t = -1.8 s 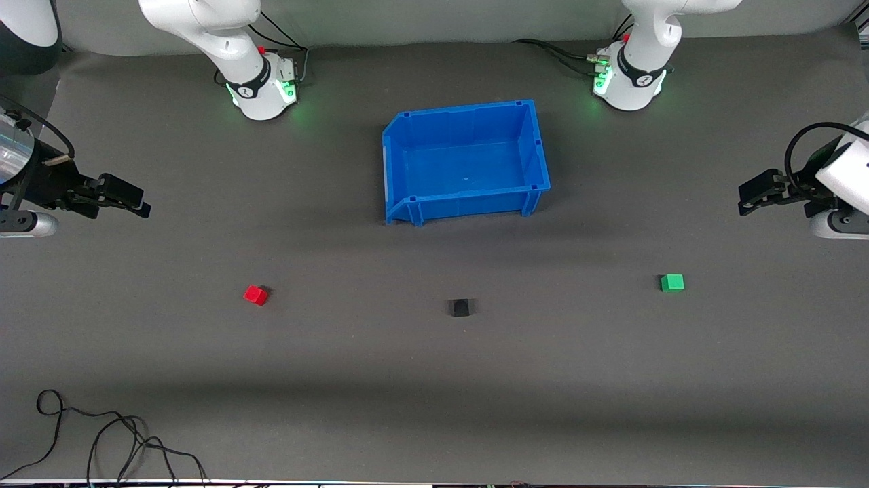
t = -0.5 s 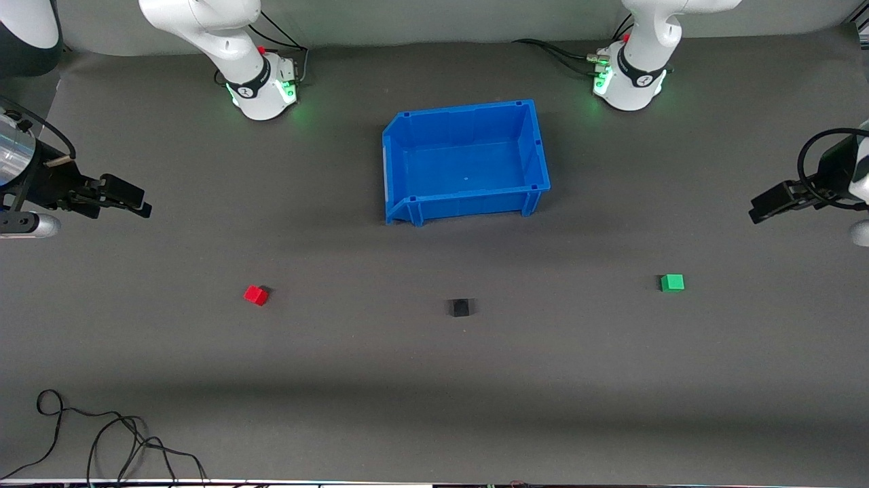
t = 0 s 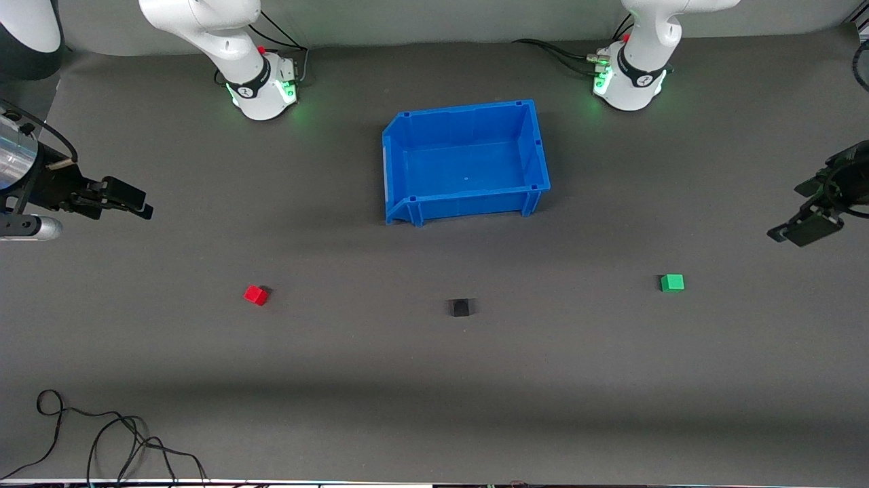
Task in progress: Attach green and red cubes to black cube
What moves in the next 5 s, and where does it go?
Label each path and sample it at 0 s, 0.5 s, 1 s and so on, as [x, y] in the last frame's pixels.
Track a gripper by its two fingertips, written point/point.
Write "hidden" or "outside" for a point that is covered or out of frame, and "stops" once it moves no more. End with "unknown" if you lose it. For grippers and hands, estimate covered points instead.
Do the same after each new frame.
red cube: [255, 294] [255, 294] [255, 294] [255, 294] [255, 294] [255, 294] [255, 294] [256, 294] [257, 294] [263, 295] [284, 297]
green cube: [672, 283] [672, 283] [672, 283] [672, 283] [672, 283] [672, 283] [672, 283] [671, 285] [666, 296] [645, 305] [567, 304]
robot's left gripper: [778, 235]/[803, 193] [795, 267]/[789, 214] [780, 304]/[770, 254] [738, 312]/[729, 269] [711, 308]/[702, 269] [697, 298]/[689, 262] [687, 297]/[680, 263] [682, 295]/[676, 267] [679, 296]/[675, 282] [655, 317]/[652, 302] [558, 313]/[557, 297]
robot's right gripper: [103, 215]/[149, 215] [125, 227]/[167, 236] [171, 267]/[209, 277] [208, 288]/[243, 297] [233, 298]/[265, 306] [238, 295]/[269, 304] [243, 295]/[270, 303] [249, 297]/[267, 303] [249, 298]/[266, 304] [251, 300]/[264, 305] [262, 302]/[273, 309]

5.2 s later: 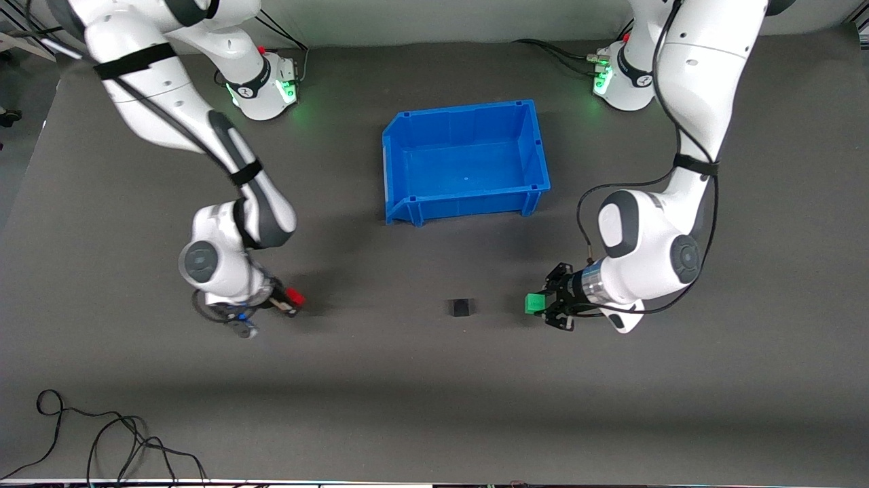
red cube: [293, 298] [343, 304] [394, 311] [425, 305] [430, 306] [434, 308] stops
green cube: [535, 304] [521, 307] [508, 310] [499, 312] [483, 305] [471, 303] [464, 302] [463, 305] [463, 309] stops
robot's left gripper: [537, 314]/[538, 299] [525, 319]/[525, 303] [512, 321]/[511, 306] [504, 321]/[503, 307] [486, 315]/[485, 301] [473, 311]/[473, 297] [467, 312]/[466, 298] [467, 315]/[466, 299] [492, 336]/[487, 300] [575, 339]/[581, 299] [690, 312]/[722, 285]
robot's right gripper: [289, 300]/[299, 309] [349, 304]/[355, 317] [395, 307]/[396, 321] [423, 299]/[423, 313] [427, 301]/[426, 315] [430, 304]/[429, 319] [431, 305]/[430, 319] [431, 305]/[430, 320] [431, 305]/[430, 320] [430, 308]/[429, 335] [416, 290]/[422, 329]

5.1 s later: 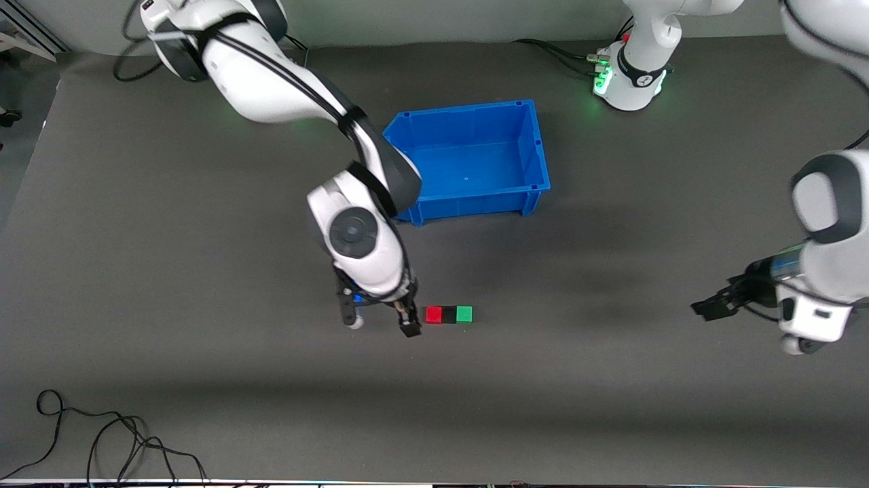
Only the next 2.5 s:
robot's left gripper: [699, 309]/[734, 285] [750, 243]/[799, 232] [747, 216]/[802, 211] [743, 213]/[800, 211] [746, 204]/[806, 203] [746, 203]/[807, 202]
robot's right gripper: [407, 286]/[416, 325] [282, 236]/[311, 273] [158, 208]/[204, 228] [117, 218]/[166, 223] [117, 223]/[165, 224] [132, 210]/[178, 209]

